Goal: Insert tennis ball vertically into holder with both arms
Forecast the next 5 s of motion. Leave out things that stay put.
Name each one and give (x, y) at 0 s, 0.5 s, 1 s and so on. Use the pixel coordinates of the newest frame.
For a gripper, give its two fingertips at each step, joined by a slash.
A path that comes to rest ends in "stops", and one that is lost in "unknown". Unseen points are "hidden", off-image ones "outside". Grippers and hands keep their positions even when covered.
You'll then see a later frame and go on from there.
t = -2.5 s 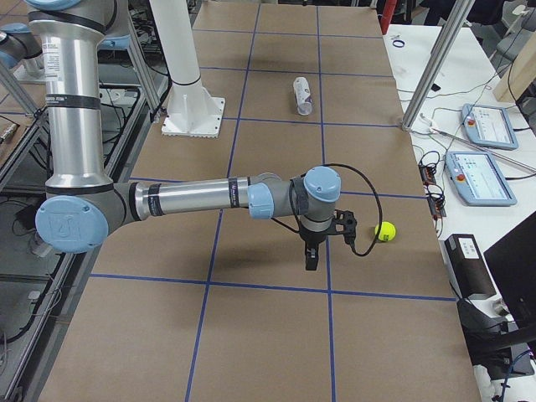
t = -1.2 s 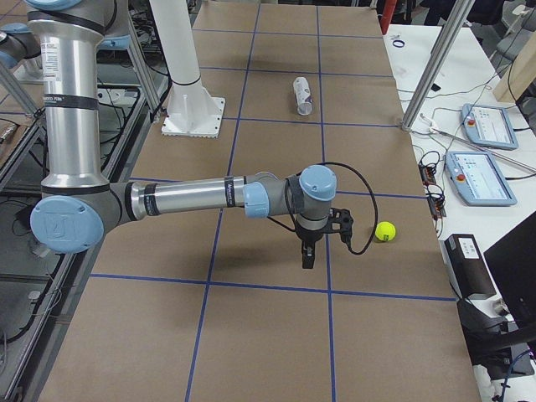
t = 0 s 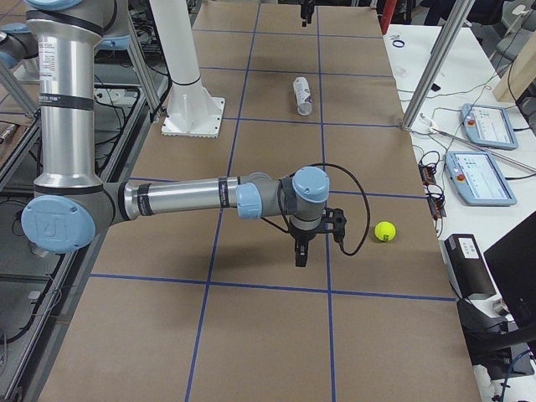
robot's left gripper: (309, 24)/(304, 27) (309, 51)/(300, 54) (308, 65)/(297, 67) (312, 74)/(296, 79) (309, 84)/(291, 87) (309, 92)/(291, 95) (311, 98)/(293, 101) (312, 101)/(295, 103) (314, 105)/(297, 108) stops

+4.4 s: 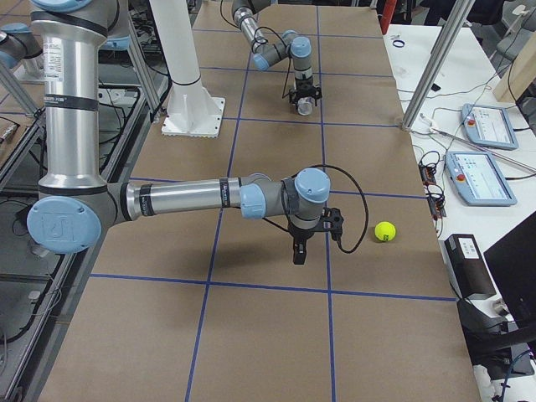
white tennis ball can: (303, 96) (304, 97) (306, 97) (311, 95) (312, 89) (314, 84) (314, 81) (307, 89) (302, 94) (300, 96) (298, 97)
robot's left gripper: (315, 106)/(297, 109) (316, 108)/(298, 111) (316, 108)/(301, 110) (320, 103)/(306, 106) (331, 81)/(315, 87) (338, 66)/(323, 74) (328, 68)/(314, 74) (316, 75)/(304, 81) (315, 75)/(302, 80) (314, 75)/(301, 81) (311, 78)/(299, 83)
robot's right gripper: (296, 234)/(297, 260) (296, 235)/(297, 260) (296, 234)/(297, 260) (297, 234)/(297, 260) (297, 233)/(298, 259) (298, 226)/(301, 251) (293, 200)/(298, 223) (284, 182)/(286, 203) (285, 186)/(287, 204) (288, 192)/(289, 210) (288, 197)/(289, 210)

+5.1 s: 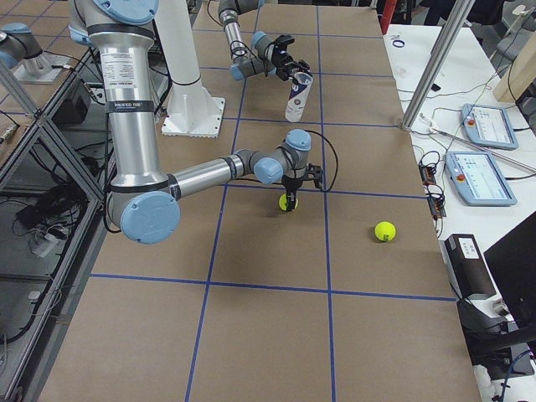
white tennis ball can: (298, 97) (295, 99) (292, 100) (290, 101) (288, 103) (287, 103) stops
yellow tennis ball: (288, 202) (293, 187) (298, 167) (305, 139) (312, 112) (310, 96) (308, 83) (303, 78) (297, 76) (291, 76) (289, 80)
robot's left gripper: (311, 78)/(298, 84) (305, 82)/(292, 87) (304, 80)/(290, 85) (301, 82)/(287, 88) (298, 84)/(284, 89) (297, 85)/(283, 90) stops
robot's right gripper: (288, 197)/(289, 210) (291, 183)/(292, 196) (298, 165)/(298, 178) (307, 134)/(306, 147) (313, 106)/(311, 119) (315, 85)/(311, 98) (310, 75)/(306, 89) (304, 70)/(299, 84) (297, 70)/(292, 83) (292, 72)/(287, 84) (290, 72)/(285, 85)

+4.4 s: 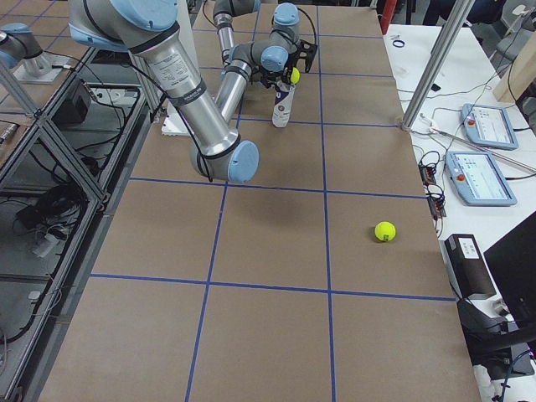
robot's right gripper: (293, 71)/(288, 84) (290, 72)/(285, 85) (289, 71)/(282, 88) (289, 70)/(282, 88) (295, 71)/(288, 89) (312, 92)/(305, 111) (345, 145)/(341, 163) (376, 192)/(374, 211) (381, 215)/(381, 233) (384, 223)/(385, 240) (385, 223)/(386, 239)

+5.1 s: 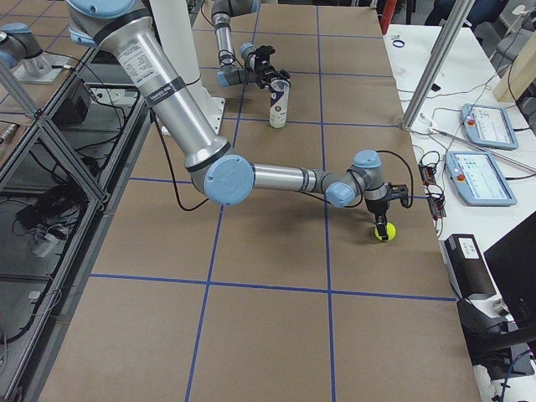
yellow tennis ball: (384, 231) (382, 210) (380, 189) (336, 135) (288, 82) (279, 77) stops
robot's right gripper: (384, 223)/(385, 239) (384, 227)/(385, 239) (384, 193)/(384, 205) (321, 111)/(315, 123) (290, 78)/(283, 90) (280, 73)/(274, 85) stops

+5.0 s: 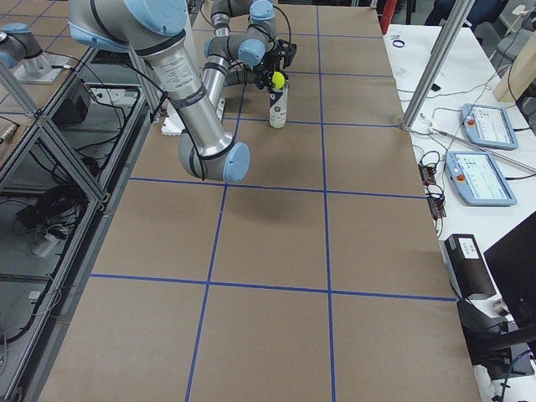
robot's left gripper: (288, 88)/(273, 92) (288, 88)/(273, 92) (288, 86)/(271, 90) (288, 77)/(270, 81) (293, 51)/(277, 56) (316, 38)/(305, 46) (331, 38)/(325, 47) (339, 28)/(335, 38) (333, 17)/(331, 25) (316, 10)/(314, 17) (308, 5)/(306, 12)
robot's right gripper: (277, 74)/(271, 87) (279, 71)/(272, 88) (288, 74)/(280, 90) (299, 85)/(291, 103) (305, 109)/(299, 126) (318, 134)/(316, 151) (329, 156)/(329, 174) (336, 168)/(336, 188) (338, 185)/(338, 207) (325, 213)/(327, 239) (312, 237)/(314, 264)

